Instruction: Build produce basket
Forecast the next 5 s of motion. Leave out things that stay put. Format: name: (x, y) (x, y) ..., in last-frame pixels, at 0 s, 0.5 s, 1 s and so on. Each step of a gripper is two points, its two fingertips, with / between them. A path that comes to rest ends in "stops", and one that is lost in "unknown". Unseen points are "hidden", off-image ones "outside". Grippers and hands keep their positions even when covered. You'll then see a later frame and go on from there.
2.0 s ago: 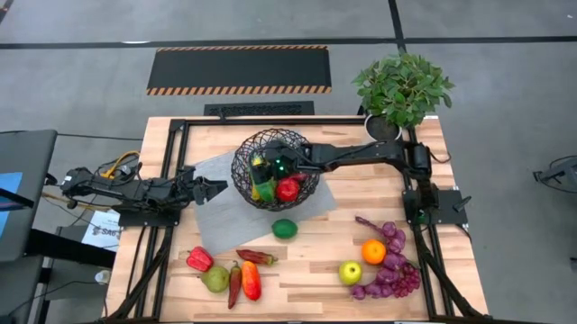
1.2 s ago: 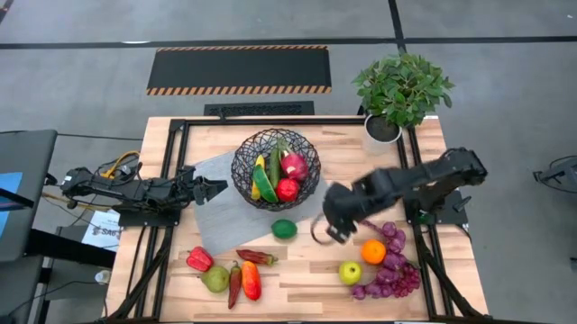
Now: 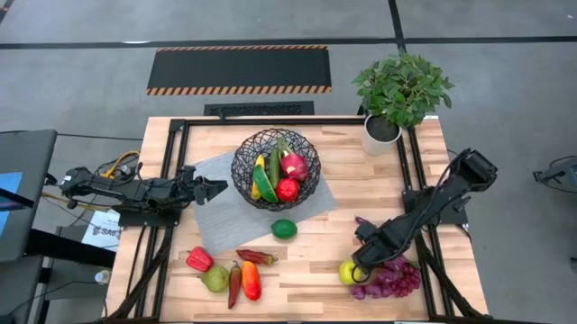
orange: hidden hidden hidden (358, 241) (358, 241) (369, 237) (376, 242) (376, 245) (377, 248) (375, 249) (348, 228)
robot's right gripper: (369, 260)/(384, 246) (365, 258)/(377, 245) (367, 252)/(371, 248) (364, 255)/(371, 247) (354, 247)/(361, 226) (358, 246)/(361, 224) (364, 247)/(367, 227) (369, 248)/(376, 229) (373, 257)/(381, 236) (368, 260)/(375, 241) (348, 246)/(354, 230)

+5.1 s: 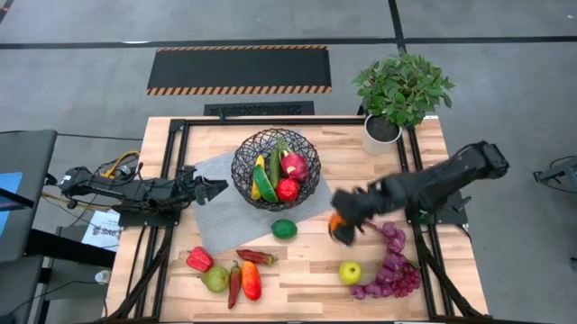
orange: (341, 222) (287, 150) (271, 143) (267, 146) stops
string of purple onions: (386, 260) (386, 260) (386, 260) (386, 260) (386, 260) (386, 260) (383, 261) (374, 263) (361, 262) (352, 262) (352, 262)
yellow-green apple: (350, 272) (350, 272) (350, 272) (350, 272) (350, 272) (350, 272) (350, 272) (347, 271) (342, 271) (337, 270) (337, 270)
robot's right gripper: (331, 233)/(339, 216) (277, 162)/(287, 147) (260, 153)/(272, 140) (265, 152)/(277, 136) (323, 197)/(339, 178) (375, 238)/(400, 236) (374, 262)/(398, 260) (371, 259)/(382, 260) (363, 258)/(363, 258) (346, 252)/(346, 252) (335, 245)/(343, 247)

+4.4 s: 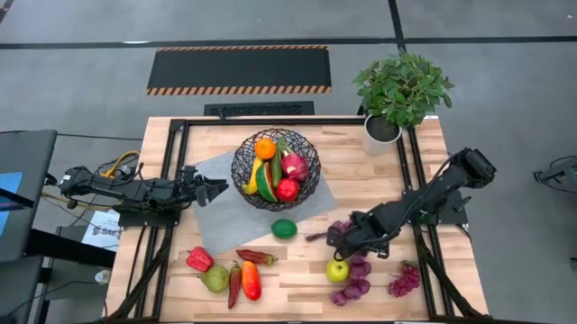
string of purple onions: (352, 262) (352, 262) (352, 262) (356, 259) (360, 256) (358, 238) (312, 197) (291, 172) stops
robot's right gripper: (348, 252)/(348, 252) (337, 246)/(341, 247) (343, 239)/(363, 241) (347, 240)/(364, 234) (352, 237)/(360, 233) (347, 229)/(353, 224) (305, 179)/(311, 175) (284, 156)/(292, 154) (289, 153)/(308, 149) (338, 175)/(357, 165) (376, 237)/(400, 231)

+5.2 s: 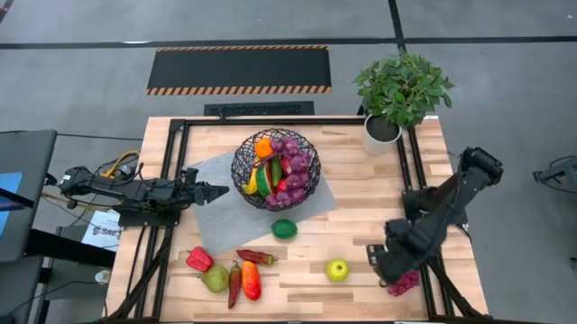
bunch of red grapes: (405, 280) (405, 280) hidden (396, 283) (364, 256) (312, 211) (260, 166) (250, 162) stops
robot's right gripper: (385, 257)/(409, 255) (396, 275)/(420, 271) (401, 290)/(424, 284) (395, 292)/(407, 289) (371, 267)/(373, 266) (314, 203)/(316, 202) (260, 172)/(262, 171) (249, 168)/(252, 166) (245, 160)/(257, 155) (300, 214)/(315, 204) (328, 273)/(344, 265)

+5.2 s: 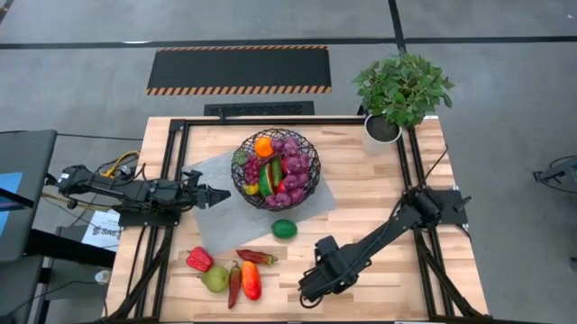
yellow-green apple: hidden hidden (337, 270) (337, 270) hidden hidden hidden hidden hidden (279, 199) (262, 160)
robot's right gripper: (330, 272)/(346, 265) (330, 267)/(345, 256) (341, 248)/(354, 235) (347, 248)/(357, 232) (380, 251)/(393, 240) (351, 265)/(364, 254) (335, 281)/(351, 264) (325, 282)/(340, 266) (319, 268)/(331, 256) (270, 198)/(282, 188) (261, 168)/(273, 159)

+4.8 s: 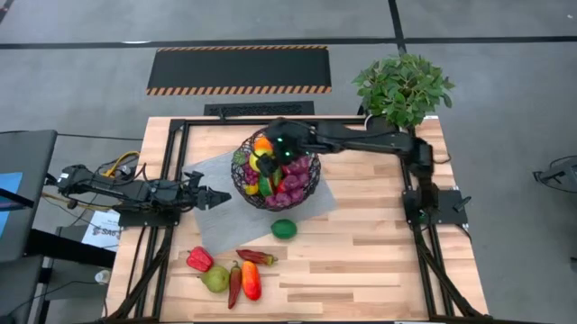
robot's right gripper: (257, 167)/(269, 158) (263, 169)/(276, 159) (259, 168)/(273, 156) (260, 165)/(277, 158) (265, 175)/(281, 167) (282, 236)/(296, 215) (276, 248)/(288, 227) (278, 242)/(290, 223) (284, 248)/(295, 230) (284, 245)/(288, 237) (276, 251)/(279, 244)

